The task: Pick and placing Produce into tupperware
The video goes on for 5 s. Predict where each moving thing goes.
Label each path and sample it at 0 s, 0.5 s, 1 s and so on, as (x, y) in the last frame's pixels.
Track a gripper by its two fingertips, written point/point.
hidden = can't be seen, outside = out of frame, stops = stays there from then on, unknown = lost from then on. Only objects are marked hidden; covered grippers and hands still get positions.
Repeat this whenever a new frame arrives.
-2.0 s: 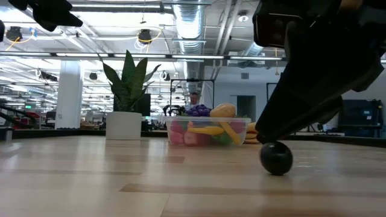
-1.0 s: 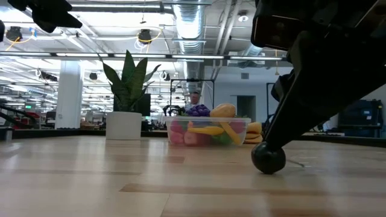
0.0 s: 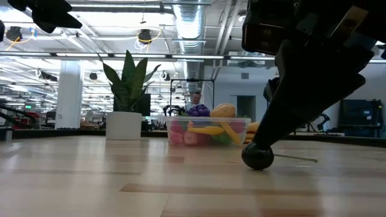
dark cherry with stem: (258, 156) (257, 156) (256, 155) (256, 154) (254, 154) (253, 154) (235, 110) (217, 65) (223, 63) (228, 78) (230, 90)
robot's right gripper: (258, 142)/(255, 146) (255, 143)/(253, 147) (254, 143)/(253, 147) (254, 147)/(254, 151) (254, 148)/(255, 152) (254, 148)/(255, 152) (231, 129)/(234, 137) (207, 52)/(211, 64) (222, 59)/(224, 65) (225, 77)/(228, 80) (231, 92)/(233, 93)

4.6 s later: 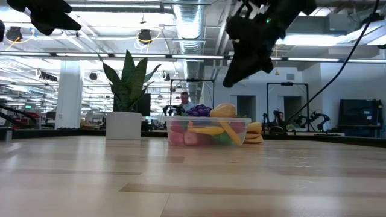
dark cherry with stem: (229, 81) (230, 93) (232, 108) hidden hidden hidden hidden hidden hidden hidden hidden
robot's left gripper: (81, 27)/(72, 11) (83, 27)/(76, 12) (85, 27)/(79, 13) (84, 30)/(79, 18) (85, 30)/(79, 18) (85, 28)/(79, 15) (90, 10)/outside outside outside outside outside
robot's right gripper: (226, 80)/(229, 83) (231, 92)/(233, 93) (228, 109)/(230, 109) (224, 107)/(227, 108) (220, 105)/(226, 108) (205, 72)/(212, 79) (195, 33)/(203, 43) outside/(183, 7) outside outside outside

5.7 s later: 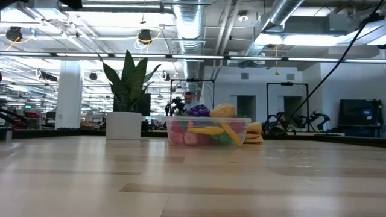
robot's left gripper: outside outside outside (96, 3)/outside (103, 23)/(91, 8) (102, 50)/(89, 38) (103, 56)/(90, 46) (101, 50)/(86, 39) (98, 43)/(80, 30) (98, 41)/(81, 28) (98, 47)/(80, 34)

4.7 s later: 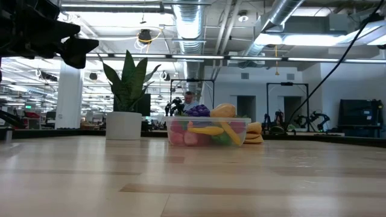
robot's left gripper: (98, 44)/(80, 31) (98, 47)/(80, 33) (100, 50)/(84, 36) (100, 51)/(85, 36) stops
robot's right gripper: outside outside outside outside outside outside/(268, 3) (285, 9)/(280, 24) (296, 24)/(290, 39) (300, 31)/(294, 46) (303, 38)/(296, 53) (304, 47)/(297, 62)

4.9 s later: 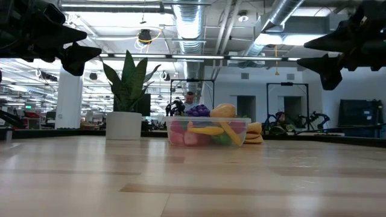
robot's right gripper: (302, 48)/(296, 62) (308, 50)/(299, 65) (309, 54)/(300, 68) (316, 42)/(304, 57) (315, 45)/(303, 59) (322, 41)/(306, 52) (319, 49)/(304, 59) (318, 49)/(304, 59) (318, 43)/(303, 53) (325, 42)/(308, 50) (326, 40)/(308, 51)

